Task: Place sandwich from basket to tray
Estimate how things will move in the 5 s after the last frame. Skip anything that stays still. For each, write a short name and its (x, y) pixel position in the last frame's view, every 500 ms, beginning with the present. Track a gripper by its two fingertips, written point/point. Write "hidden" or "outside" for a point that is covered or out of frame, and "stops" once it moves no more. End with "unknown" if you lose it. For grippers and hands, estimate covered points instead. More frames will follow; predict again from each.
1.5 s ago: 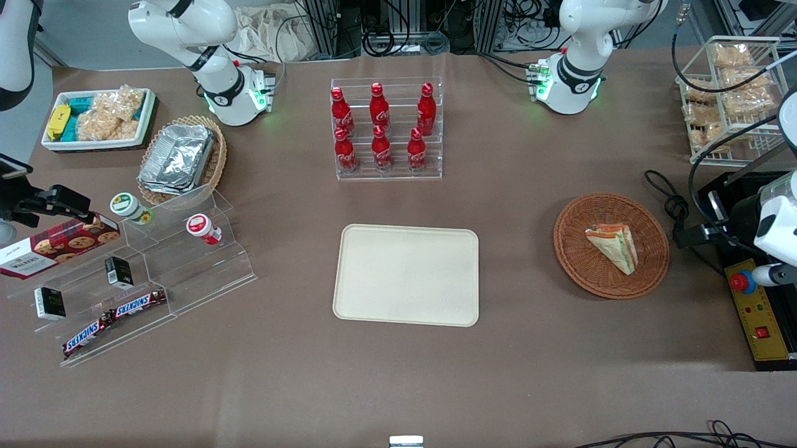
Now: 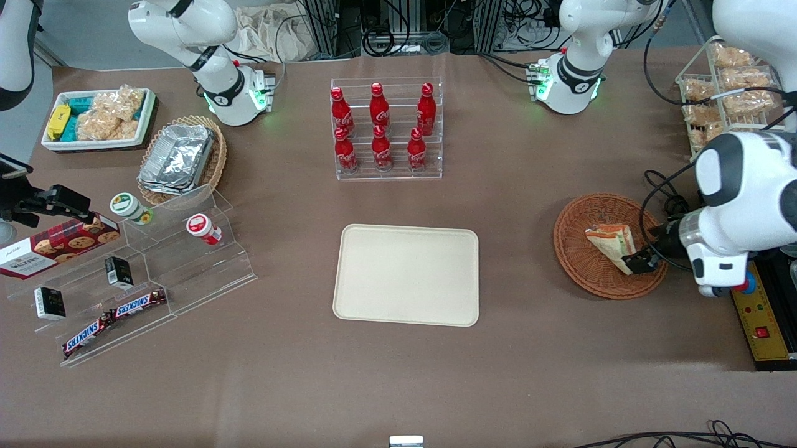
triangular sandwich: (614, 245) (614, 245) (614, 245) (614, 243) (618, 249) (592, 255) (558, 262) (518, 265) hidden hidden (452, 289)
gripper: (630, 266)/(653, 239) (617, 256)/(637, 232) (621, 253)/(639, 231) (622, 252)/(636, 234) (630, 251)/(633, 246) (636, 254)/(640, 249) (588, 261)/(593, 259) (503, 271)/(508, 271) (459, 287)/(463, 287) (447, 291)/(468, 290) (460, 273)/(498, 270)

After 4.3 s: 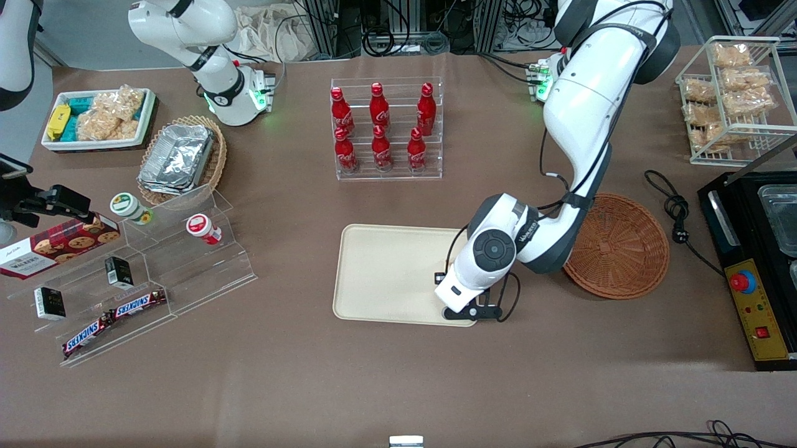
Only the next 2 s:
gripper: (451, 289)/(463, 288) (449, 282)/(485, 280) (495, 255)/(536, 252) (550, 230)/(593, 227) (618, 216)/(665, 217)

